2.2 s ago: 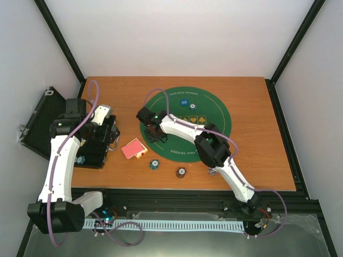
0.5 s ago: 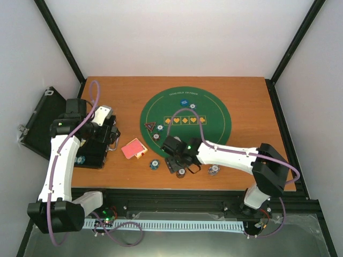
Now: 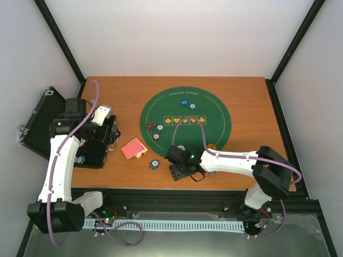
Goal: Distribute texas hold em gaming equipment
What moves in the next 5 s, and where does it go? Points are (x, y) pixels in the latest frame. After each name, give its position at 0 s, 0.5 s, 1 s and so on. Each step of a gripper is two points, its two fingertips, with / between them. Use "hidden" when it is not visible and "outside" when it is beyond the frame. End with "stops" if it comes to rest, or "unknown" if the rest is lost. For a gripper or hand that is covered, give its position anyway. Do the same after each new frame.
robot's right gripper: (174, 173)/(188, 168) (174, 173)/(185, 168) (176, 173)/(184, 169) (177, 173)/(184, 169) (173, 149)/(181, 147) (176, 116)/(182, 114) (176, 111)/(183, 110) (176, 112)/(186, 110) (174, 120)/(186, 117) (177, 159)/(191, 154) (174, 171)/(188, 166)

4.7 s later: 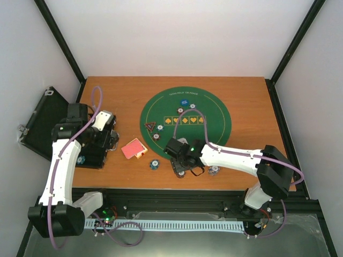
robot's right gripper: (176, 166)/(190, 161) (174, 173)/(187, 168) (173, 176)/(185, 170) (175, 175)/(185, 171) (177, 174)/(185, 170) (176, 159)/(184, 156) (201, 134)/(209, 133) (201, 136)/(208, 135) (202, 140)/(209, 140) (203, 140)/(210, 140) (204, 140)/(217, 139)

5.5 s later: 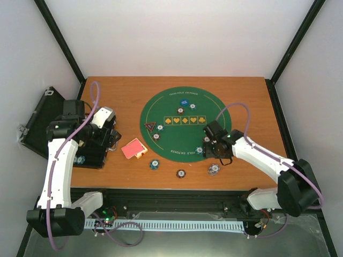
purple and white poker chip: (214, 169) (214, 169) (214, 169) hidden hidden hidden (169, 123) (168, 121) (165, 121) stops
robot's right gripper: (206, 153)/(221, 153) (208, 164)/(221, 165) (208, 165)/(220, 166) (209, 166)/(219, 167) (211, 166)/(219, 166) (203, 148)/(212, 149) (171, 127)/(179, 126) (163, 120)/(170, 118) (160, 121)/(167, 120) (163, 121)/(173, 119) (178, 138)/(189, 135)

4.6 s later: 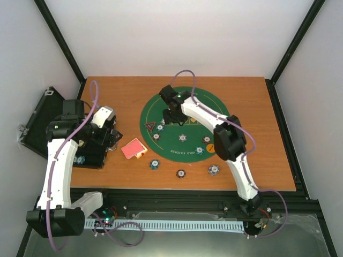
robot's right gripper: (168, 122)/(179, 120) (178, 139)/(189, 137) (176, 141)/(187, 138) (178, 140)/(187, 138) (177, 133)/(184, 132) (179, 140)/(189, 137) (178, 141)/(187, 139) (178, 137)/(183, 135) (178, 140)/(188, 137) (177, 140)/(187, 138) (177, 140)/(185, 138)

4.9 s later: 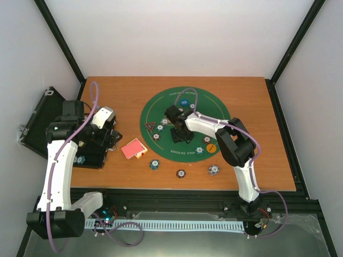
purple and white poker chip: hidden hidden (186, 120) (186, 120) (177, 124) (169, 127) stops
robot's right gripper: (177, 140)/(185, 138) (179, 139)/(183, 138) (180, 125)/(189, 124) (184, 120)/(192, 119) (176, 124)/(183, 123) (164, 124)/(171, 124) (176, 124)/(188, 123) (206, 159)/(221, 160) (208, 166)/(223, 168) (206, 167)/(219, 168) (208, 168)/(219, 169)

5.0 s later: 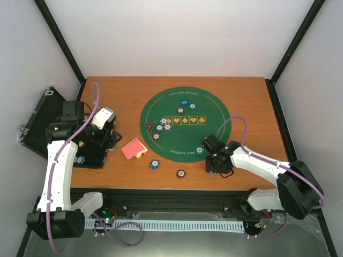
purple and white poker chip: (214, 170) hidden hidden hidden (202, 104) stops
robot's right gripper: (208, 168)/(219, 169) (210, 169)/(218, 169) (207, 155)/(215, 156) (197, 113)/(205, 113) (198, 105)/(205, 106) (197, 103)/(206, 105) (203, 103)/(217, 105) (208, 146)/(223, 148) (204, 162)/(219, 164) (206, 168)/(218, 169) (207, 169)/(217, 170)

